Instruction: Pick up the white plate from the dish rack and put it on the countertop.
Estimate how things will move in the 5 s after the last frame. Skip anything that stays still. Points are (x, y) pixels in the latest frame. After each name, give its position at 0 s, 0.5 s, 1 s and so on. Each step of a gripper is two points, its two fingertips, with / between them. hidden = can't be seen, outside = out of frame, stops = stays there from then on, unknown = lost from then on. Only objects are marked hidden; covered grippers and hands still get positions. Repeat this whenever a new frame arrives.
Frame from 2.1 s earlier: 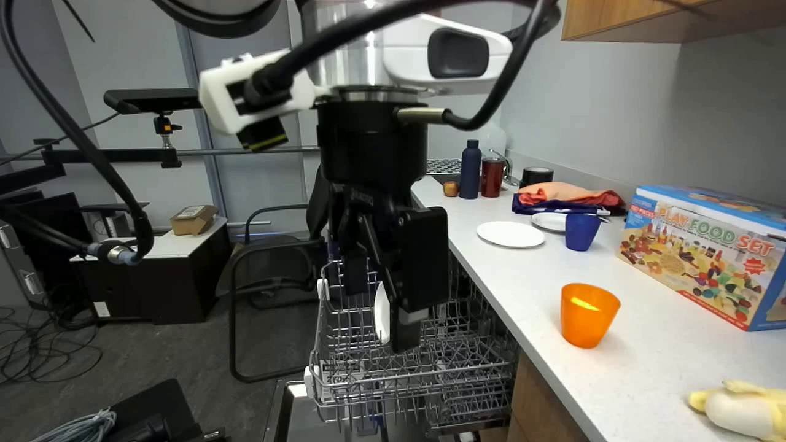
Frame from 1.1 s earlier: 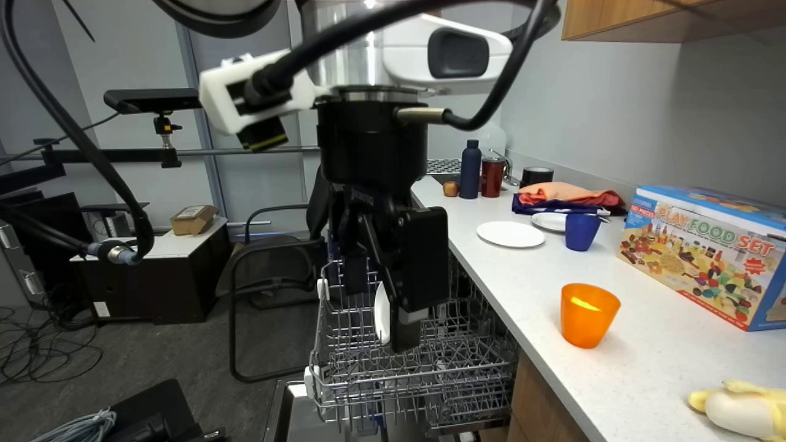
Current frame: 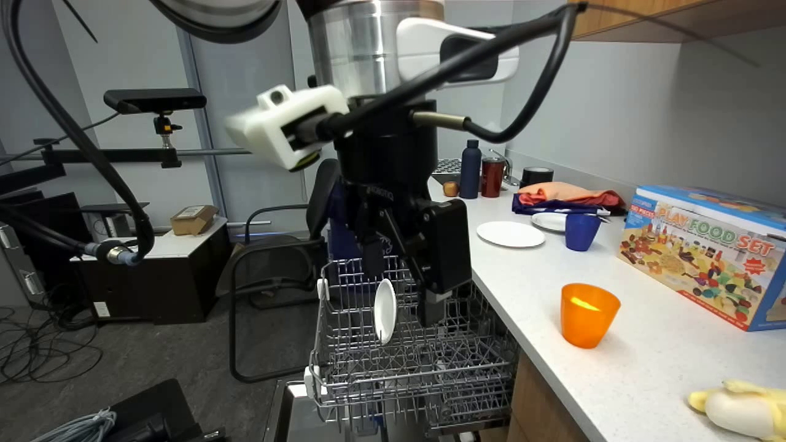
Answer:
gripper: (430, 318)/(377, 276) (429, 318)/(377, 276) (428, 320)/(375, 277) (430, 316)/(370, 278) (429, 315)/(369, 278) (429, 315)/(369, 278) (430, 315)/(369, 278) (429, 312)/(367, 276) (430, 303)/(367, 269) stops

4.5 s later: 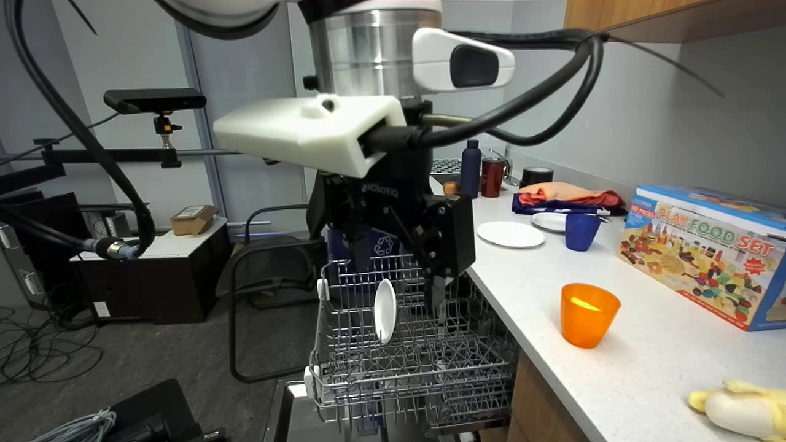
gripper: (432, 302)/(365, 271) (433, 302)/(365, 271) (433, 302)/(365, 271) (433, 302)/(365, 271) (433, 303)/(365, 272) (425, 284)/(360, 261) (411, 252)/(354, 238) (410, 253)/(353, 239) (417, 244)/(362, 233) (403, 222)/(358, 214) (400, 240)/(358, 236)

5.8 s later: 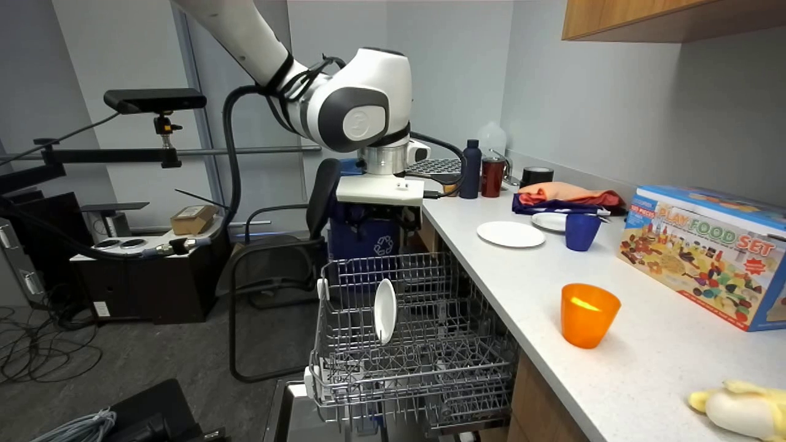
white plate: (384, 311) (384, 311) (384, 311) (384, 311) (384, 311) (384, 311) (384, 311) (384, 309) (388, 298) (407, 265) (432, 237)
gripper: (403, 243)/(362, 240) (398, 248)/(359, 249) (403, 258)/(367, 262) (409, 270)/(376, 270) (407, 280)/(375, 278) (403, 291)/(372, 288) (403, 296)/(377, 293) (397, 296)/(388, 295) (400, 287)/(398, 287) (418, 256)/(416, 256) (441, 216)/(439, 216)

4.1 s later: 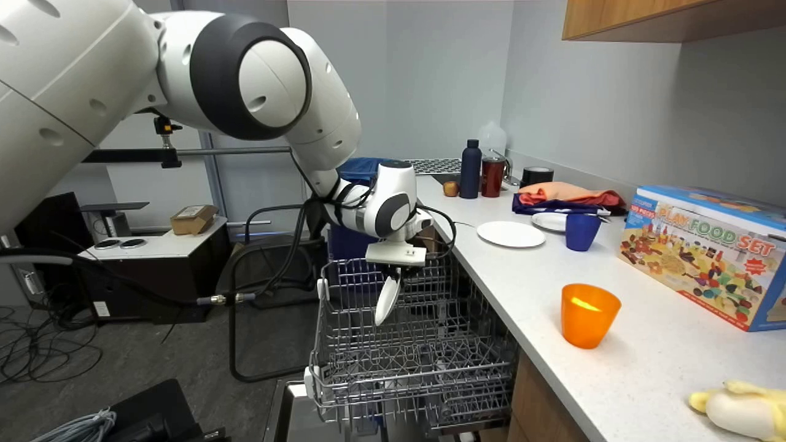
white plate: (388, 296) (410, 260) (437, 237) (474, 234) (511, 231) (525, 236) (525, 246) (528, 257) stops
gripper: (401, 285)/(399, 285) (421, 250)/(419, 250) (444, 212)/(442, 212) (483, 197)/(481, 196) (527, 210)/(525, 209) (540, 240)/(538, 239) (532, 249)/(530, 248) (535, 266)/(519, 254) (540, 260)/(515, 243) (536, 253)/(511, 237) (536, 229)/(505, 218)

